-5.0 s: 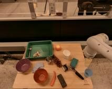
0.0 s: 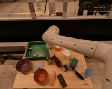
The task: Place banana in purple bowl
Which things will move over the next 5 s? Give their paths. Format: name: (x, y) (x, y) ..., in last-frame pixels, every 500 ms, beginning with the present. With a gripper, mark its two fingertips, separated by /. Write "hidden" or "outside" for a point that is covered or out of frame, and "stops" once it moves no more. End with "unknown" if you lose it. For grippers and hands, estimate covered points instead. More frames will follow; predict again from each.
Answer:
robot's right gripper: (52, 55)/(49, 43) (50, 54)/(47, 43) (48, 54)/(45, 42) (46, 54)/(44, 42) (44, 54)/(42, 43) (42, 53)/(40, 42) (40, 53)/(38, 42) (38, 53)/(37, 42) (37, 53)/(36, 43) (37, 52)/(36, 43) (37, 52)/(36, 43)

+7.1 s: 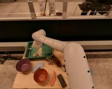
pale banana peel: (37, 54) (37, 54) (37, 54) (37, 54) (37, 54) (36, 54) (36, 54) (36, 54) (32, 56) (28, 58) (23, 60)
robot's right gripper: (40, 53)/(32, 46) (41, 53)/(31, 49) (40, 55)/(31, 52) (37, 55)/(33, 54) (36, 53)/(35, 53) (36, 54)/(34, 53) (37, 54)/(34, 53) (37, 55)/(34, 53) (32, 54)/(31, 54) (23, 56)/(22, 56) (20, 59)/(19, 59)

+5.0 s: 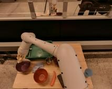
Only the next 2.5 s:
pale banana peel: (23, 60) (25, 63) (25, 65) (25, 66) stops
robot's right gripper: (20, 59)/(19, 59) (25, 63)/(19, 63) (30, 63)/(17, 63) stops

